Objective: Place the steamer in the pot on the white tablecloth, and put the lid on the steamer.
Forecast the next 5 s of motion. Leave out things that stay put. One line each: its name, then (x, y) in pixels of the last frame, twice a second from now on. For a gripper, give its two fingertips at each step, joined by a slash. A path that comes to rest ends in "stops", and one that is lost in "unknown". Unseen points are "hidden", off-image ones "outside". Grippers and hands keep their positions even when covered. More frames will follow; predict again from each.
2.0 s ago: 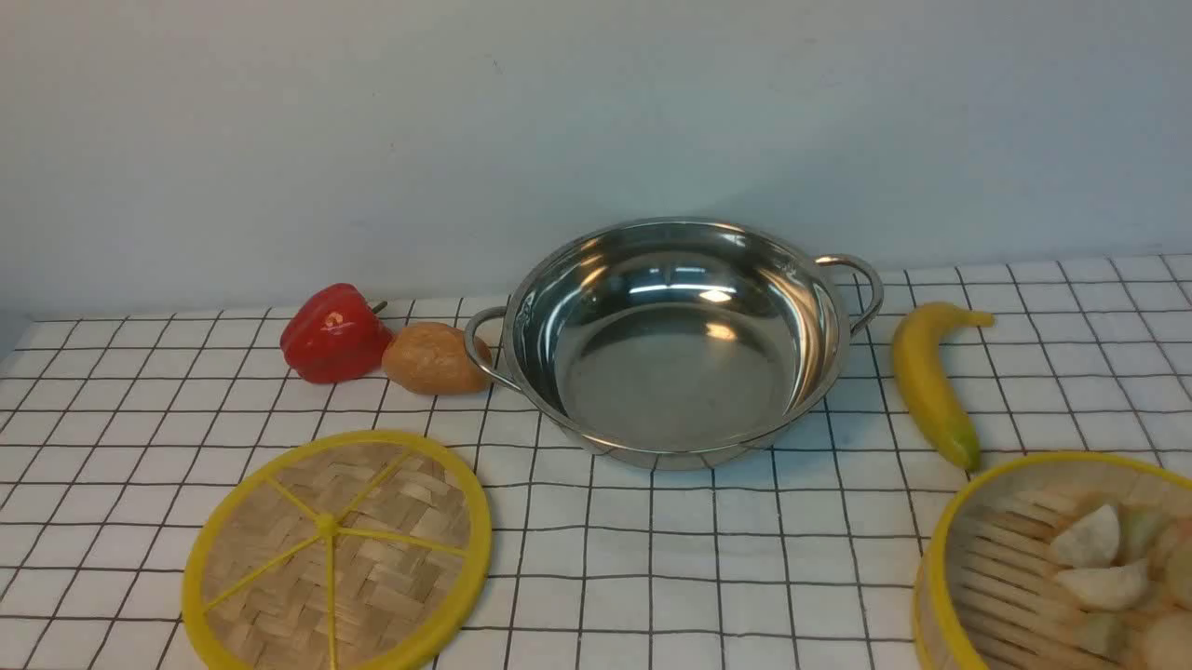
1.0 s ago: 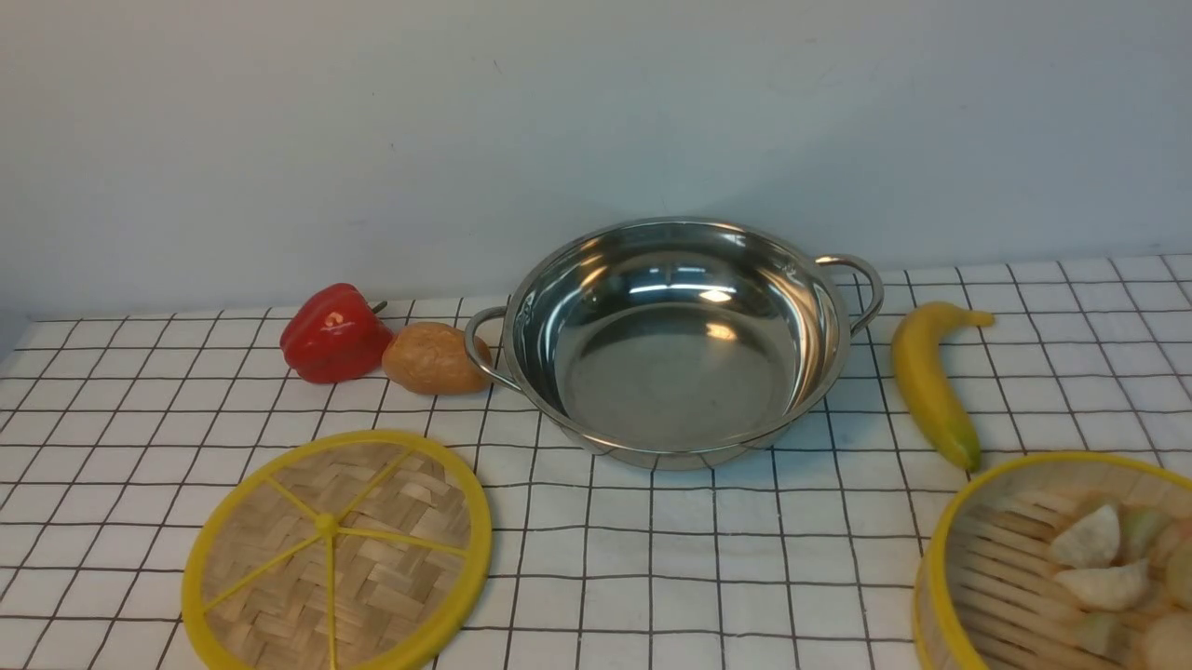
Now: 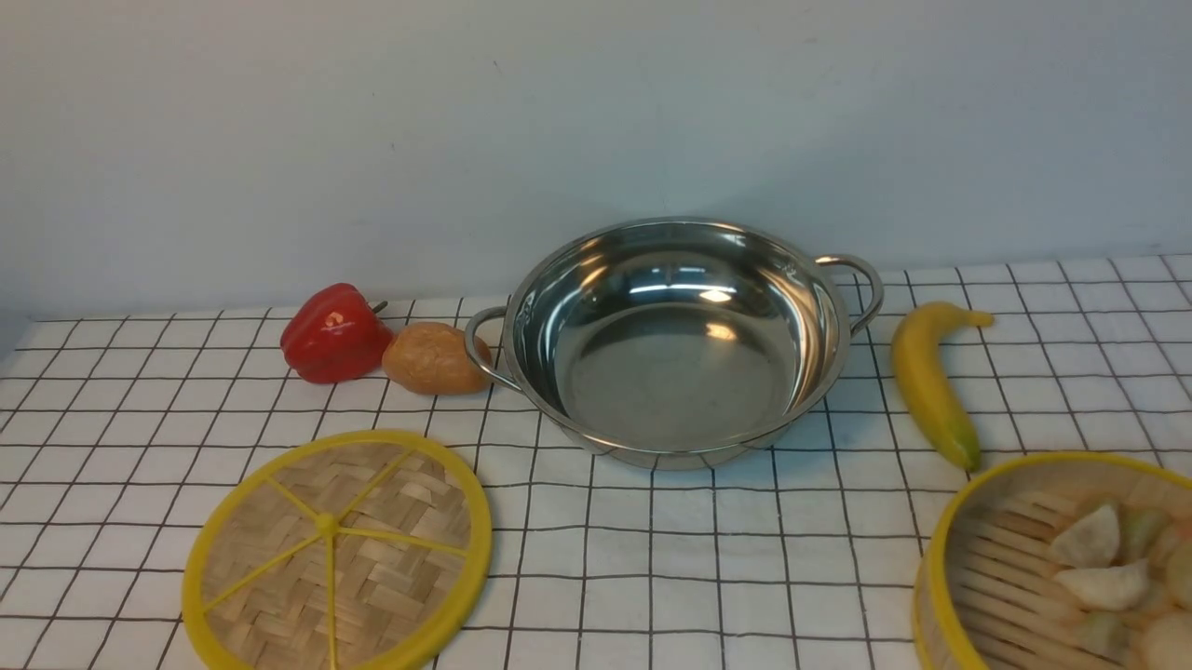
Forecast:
bamboo steamer with yellow rim: (1088, 592) (1088, 592) (1088, 592) (1088, 592) (1088, 592) (1090, 592) (1097, 575) (1078, 454) (918, 175) (738, 192) (697, 289)
robot's right gripper: outside outside (1108, 605)/(1148, 588) (1007, 631)/(1068, 599) (935, 646)/(998, 629) (929, 665)/(971, 654) outside/(998, 668) (993, 538)/(1003, 531) (862, 301)/(867, 291) (731, 312)/(732, 302) (723, 389)/(721, 380)

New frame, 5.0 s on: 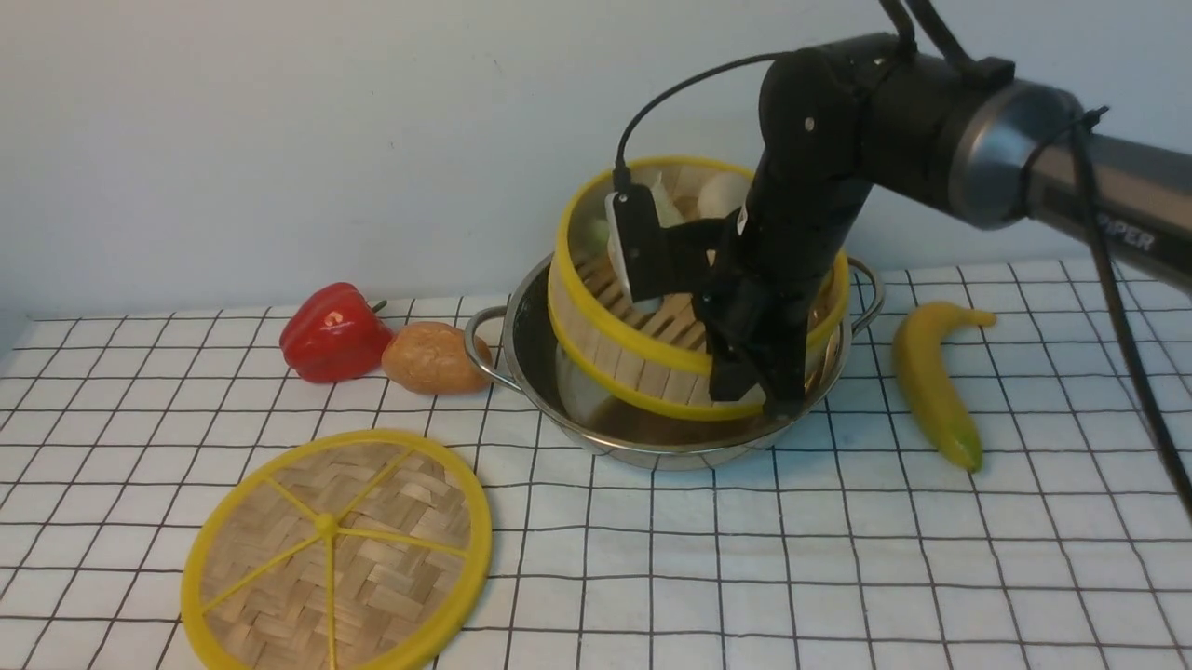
bamboo steamer with yellow rim: (697, 289) (689, 324) (681, 340) stops
robot's right gripper: (723, 389)/(721, 380) (724, 419)/(722, 410) (714, 416)/(708, 388) (711, 413)/(704, 371) (706, 414)/(710, 347) (775, 43)/outside outside outside outside outside outside

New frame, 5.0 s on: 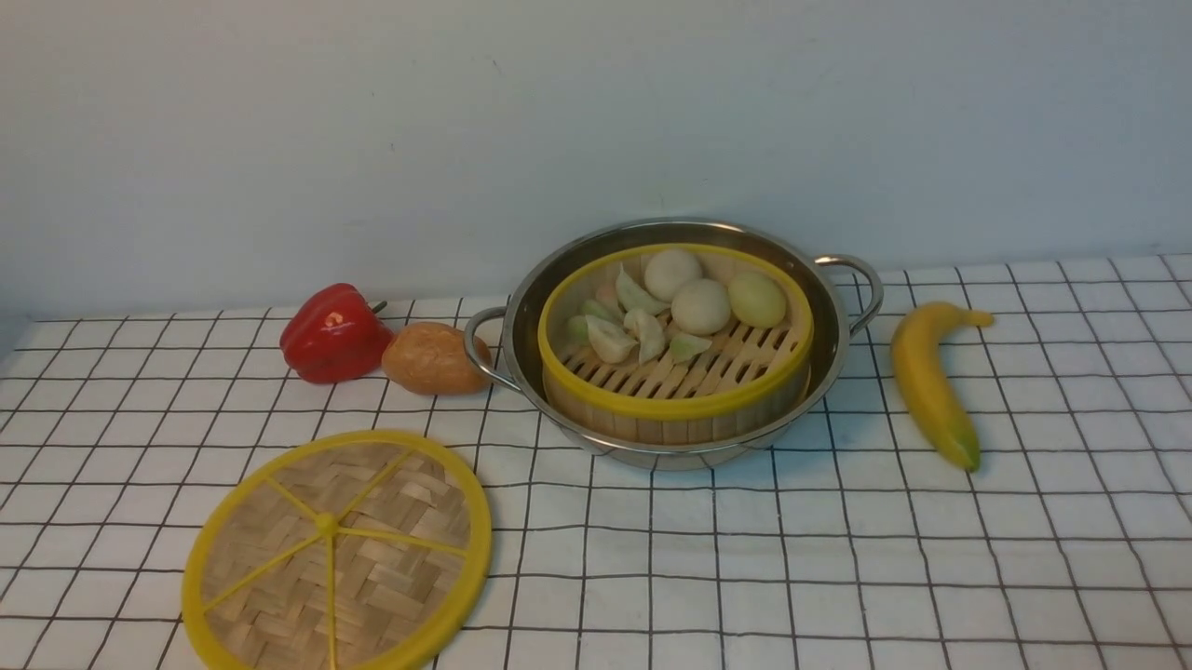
woven lid with yellow rim: (337, 555) (337, 555) (337, 555) (337, 555) (337, 555) (337, 555) (337, 555) (337, 555) (333, 557) (330, 519) (395, 288)
robot's left gripper: outside outside outside outside/(20, 589) outside/(82, 575) (159, 525)/(238, 535) (260, 477)/(322, 479) (303, 510)/(360, 522) (301, 516)/(336, 522) (289, 524)/(304, 528) (336, 233)/(349, 243)

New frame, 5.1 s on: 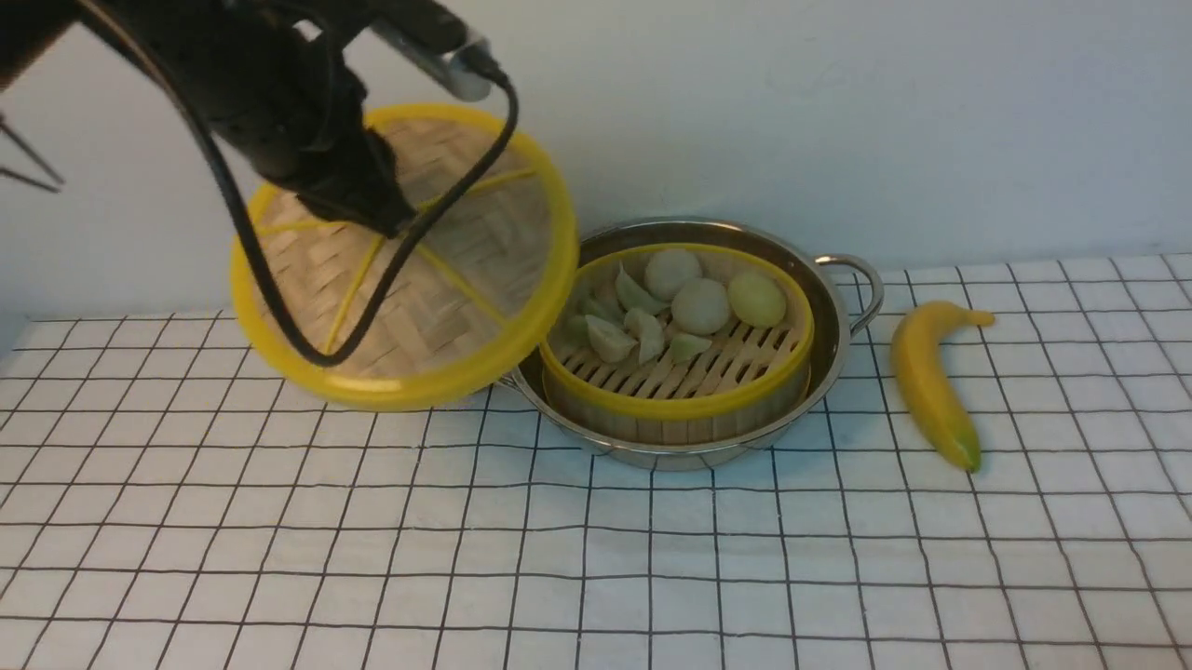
woven lid with yellow rim: (404, 257) (617, 231) (654, 258) (656, 271) (661, 295) (662, 324) stops
robot's left gripper: (383, 205)/(394, 217) (608, 191)/(613, 204) (636, 219)/(642, 231) (643, 227)/(651, 238) (649, 253)/(657, 263) (653, 277)/(659, 288) (665, 240)/(677, 266) (665, 238)/(679, 268) (695, 244)/(710, 274) (662, 228)/(679, 258) (640, 240)/(659, 269)

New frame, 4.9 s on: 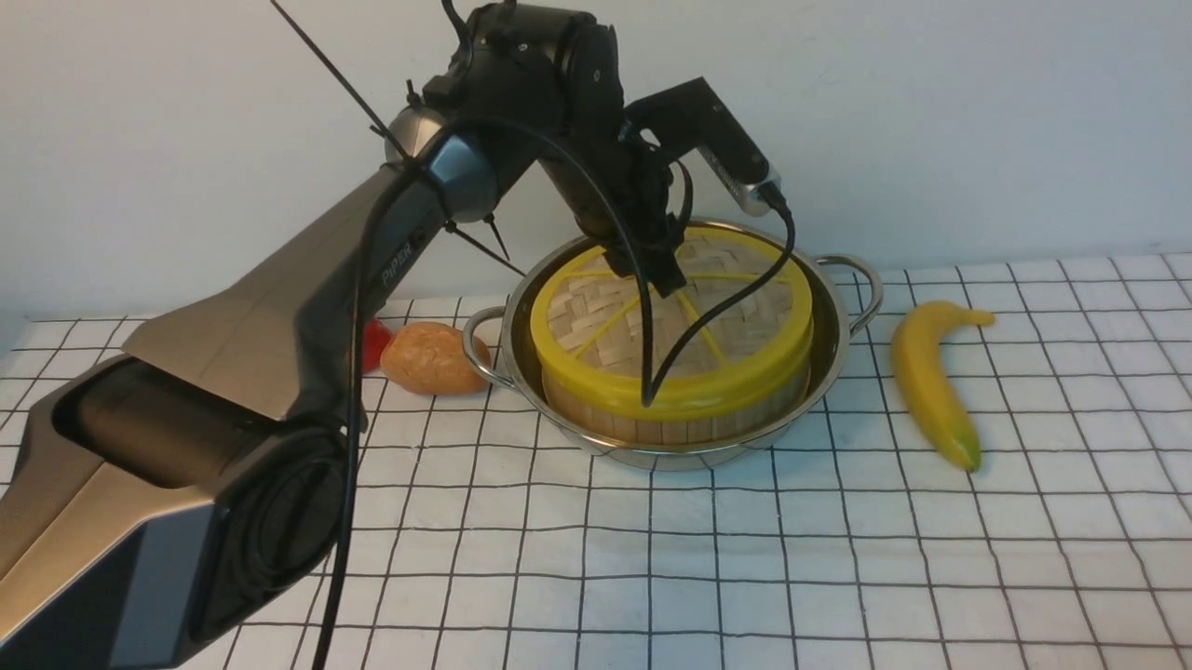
robot's left gripper: (640, 241)/(658, 270) (662, 256)/(675, 277) (675, 256)/(683, 269) (691, 253)/(698, 263) (678, 253)/(685, 264) (674, 256)/(681, 266) (642, 222)/(678, 268) outside outside (81, 293)/(106, 293) outside/(21, 623)

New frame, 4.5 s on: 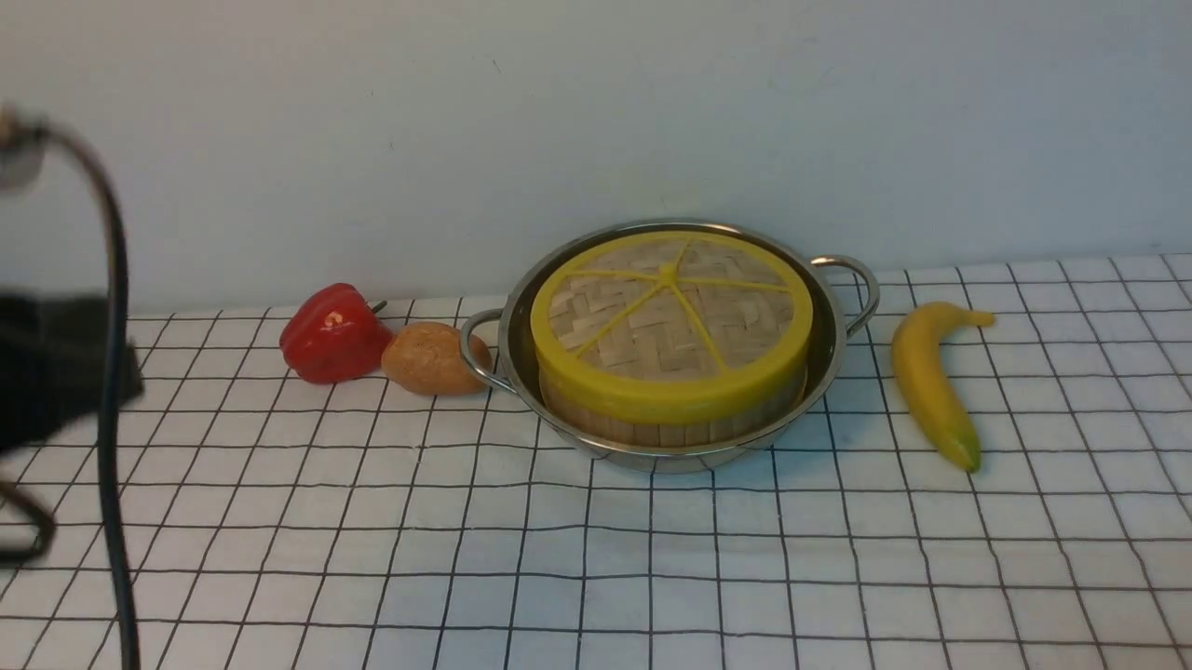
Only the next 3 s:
robot's left gripper: (81, 293)/(106, 293) outside/(21, 623) outside outside outside stops

